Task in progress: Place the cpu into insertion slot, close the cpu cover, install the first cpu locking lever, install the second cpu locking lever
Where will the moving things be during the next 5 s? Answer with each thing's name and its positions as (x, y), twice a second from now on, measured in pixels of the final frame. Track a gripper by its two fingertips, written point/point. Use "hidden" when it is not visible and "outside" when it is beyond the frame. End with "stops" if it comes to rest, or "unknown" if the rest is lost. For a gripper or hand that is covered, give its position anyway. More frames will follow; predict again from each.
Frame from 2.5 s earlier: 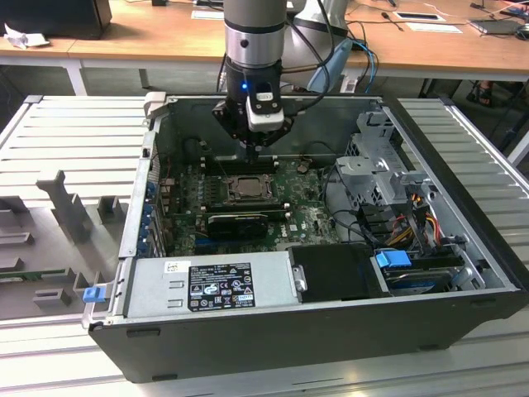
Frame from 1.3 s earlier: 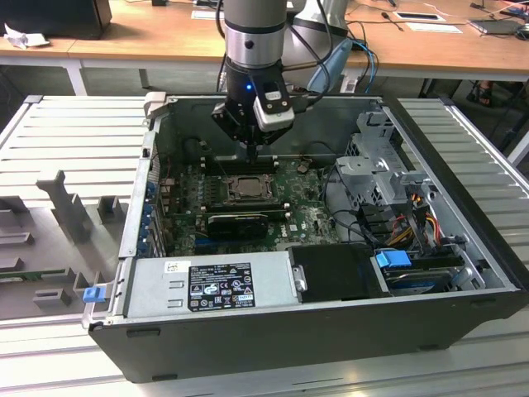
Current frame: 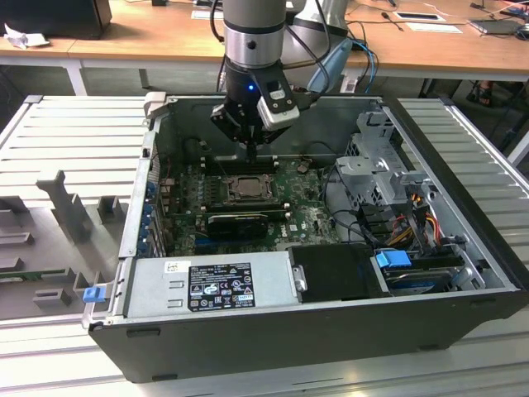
gripper: (252, 160)/(251, 160) (252, 160)/(251, 160) (252, 160)/(251, 160) (251, 160)/(251, 160) (247, 160)/(247, 160) (242, 161)/(242, 161) (239, 161)/(238, 161) (237, 161)/(236, 161) (234, 163)/(233, 163) (229, 164)/(229, 164) (220, 165)/(219, 165)

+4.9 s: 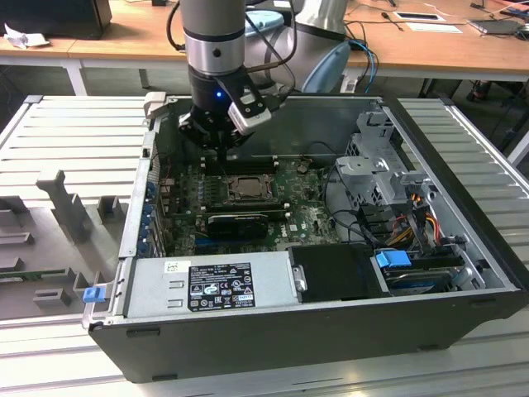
metal cpu locking lever: (221, 166) (221, 166) (221, 166) (221, 166) (221, 166) (221, 166) (221, 166) (223, 165) (226, 165) (232, 166) (237, 167)
gripper: (222, 165)/(222, 165) (214, 166)/(213, 166) (208, 166)/(208, 166) (207, 163)/(207, 163) (206, 160)/(206, 160) (206, 158)/(206, 158) (208, 158)/(208, 158) (212, 158)/(212, 158) (217, 158)/(217, 158) (225, 158)/(225, 158) (234, 158)/(234, 158)

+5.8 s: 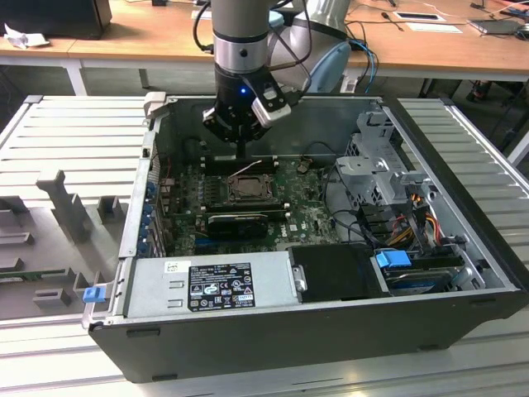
gripper: (240, 158)/(240, 158) (241, 158)/(241, 158) (242, 157)/(241, 157) (242, 156)/(242, 156) (244, 159)/(244, 159) (245, 160)/(245, 160) (245, 161)/(245, 161) (245, 161)/(245, 161) (247, 162)/(247, 162) stops

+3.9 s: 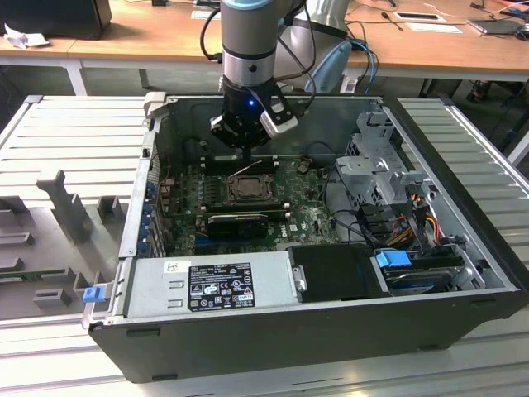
gripper: (247, 161)/(247, 161) (248, 162)/(248, 162) (250, 162)/(250, 162) (250, 163)/(250, 164) (250, 164)/(250, 164) (253, 165)/(253, 165) (255, 167)/(254, 167) (256, 169)/(256, 169) stops

